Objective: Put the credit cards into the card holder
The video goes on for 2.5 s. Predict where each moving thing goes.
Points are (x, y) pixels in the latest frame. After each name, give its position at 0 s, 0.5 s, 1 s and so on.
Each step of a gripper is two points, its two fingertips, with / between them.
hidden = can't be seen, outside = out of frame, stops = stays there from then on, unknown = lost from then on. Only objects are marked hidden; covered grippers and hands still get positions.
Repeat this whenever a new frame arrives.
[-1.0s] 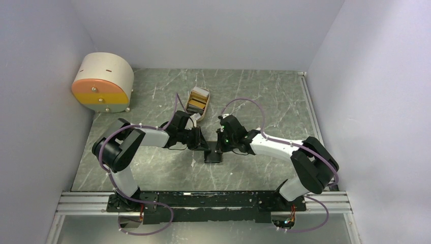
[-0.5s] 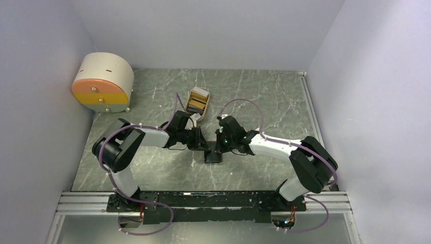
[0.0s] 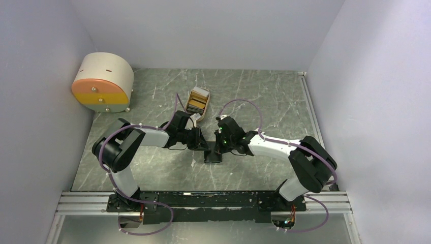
robot's left gripper: (210, 149)/(211, 149) (210, 149)/(211, 149) (210, 149)/(210, 149) (200, 126)/(208, 124) (168, 113)/(184, 110) (163, 124)/(180, 120)
robot's right gripper: (215, 150)/(215, 150) (215, 149)/(215, 149) (213, 148)/(215, 148) (205, 135)/(221, 131) (221, 116)/(239, 115) (229, 116)/(248, 118)

